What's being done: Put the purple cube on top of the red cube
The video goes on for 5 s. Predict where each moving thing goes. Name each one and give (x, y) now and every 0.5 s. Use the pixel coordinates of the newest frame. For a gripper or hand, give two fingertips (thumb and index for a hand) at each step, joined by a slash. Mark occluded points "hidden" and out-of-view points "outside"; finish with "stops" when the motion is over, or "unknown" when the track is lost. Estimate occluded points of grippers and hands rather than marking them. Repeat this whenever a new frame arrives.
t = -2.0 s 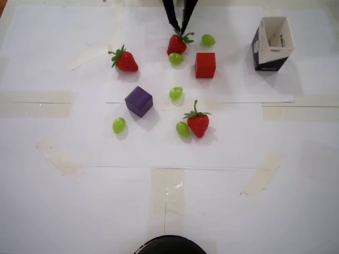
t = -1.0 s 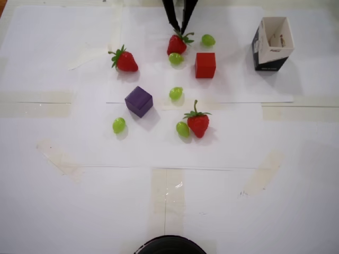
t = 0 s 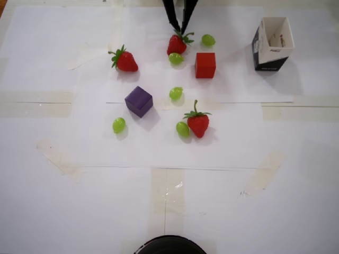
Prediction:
purple cube: (139, 102) (139, 102) (139, 102) (139, 102) (139, 102) (139, 102) (139, 102) (140, 101) (143, 97) (151, 77) (171, 44)
black robot gripper: (179, 30)/(182, 34) (164, 33)/(168, 37) (150, 36)/(154, 40) (135, 40)/(140, 42) (126, 75)/(131, 75) (129, 95)/(140, 88) (130, 108)/(152, 89) (131, 111)/(152, 93) (132, 103)/(153, 88) (137, 83)/(159, 66) (155, 50)/(179, 32)

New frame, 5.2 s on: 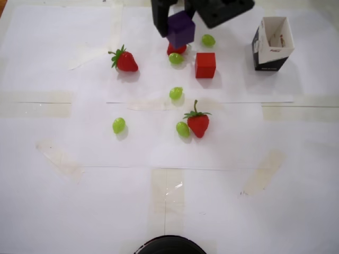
purple cube: (180, 30) (196, 29) (204, 39) (205, 44) (199, 52) (167, 76) (147, 89) (147, 89) (147, 89) (148, 89) (153, 84)
black robot gripper: (164, 36)/(188, 17) (181, 35)/(204, 17) (189, 45)/(212, 26) (189, 51)/(212, 32) (183, 56)/(205, 40) (177, 62)/(202, 48) (159, 79)/(186, 63) (134, 102)/(159, 83) (131, 105)/(157, 82) (137, 99)/(158, 81) (142, 92)/(163, 76)

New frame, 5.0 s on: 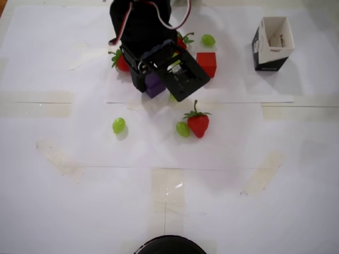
purple cube: (153, 84) (169, 54) (198, 44) (209, 48) (211, 53) (210, 53) stops
black robot gripper: (142, 92)/(163, 76) (156, 62)/(179, 45) (184, 53)/(207, 36) (196, 56)/(218, 40) (198, 61)/(221, 45) (195, 63)/(220, 46) (186, 65)/(219, 47) (175, 64)/(220, 48) (185, 51)/(230, 39) outside outside

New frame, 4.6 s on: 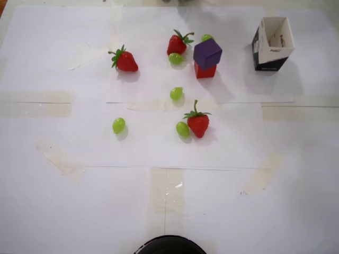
purple cube: (208, 54) (208, 54) (208, 54) (206, 56) (206, 57) hidden (224, 60) stops
red cube: (206, 65) (206, 65) (206, 65) (204, 67) (203, 67) (171, 67) (125, 72) (129, 80) (131, 85) stops
black robot gripper: outside outside (177, 23)/(181, 25) (177, 32)/(180, 34) (176, 37)/(180, 39) (176, 36)/(180, 39) (176, 36)/(180, 39) outside outside outside (215, 14)/(224, 17)
human hand: outside outside outside outside (221, 52)/(210, 79) (190, 55)/(177, 83) (131, 57)/(114, 86) outside outside outside outside

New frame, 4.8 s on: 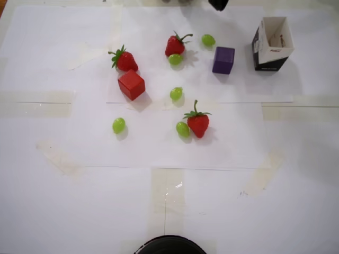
purple cube: (224, 60) (224, 60) (224, 60) (224, 60) (224, 60) (222, 57) (205, 50) (167, 46) (132, 61) (128, 67) (128, 70)
black robot gripper: (218, 9)/(221, 11) (211, 23)/(227, 26) (205, 36)/(233, 41) (198, 50)/(239, 56) (203, 59)/(237, 63) (207, 62)/(234, 64) (192, 56)/(217, 56) (152, 53)/(179, 51) (119, 69)/(145, 65) (114, 74)/(140, 69) (113, 76)/(140, 72)

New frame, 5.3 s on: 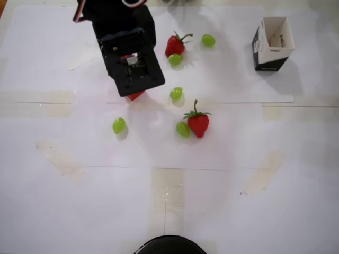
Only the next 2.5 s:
black robot gripper: (113, 78)/(141, 74) (97, 85)/(143, 75) (100, 74)/(149, 66) (112, 60)/(156, 55) (138, 43)/(165, 42) (164, 27)/(174, 28)

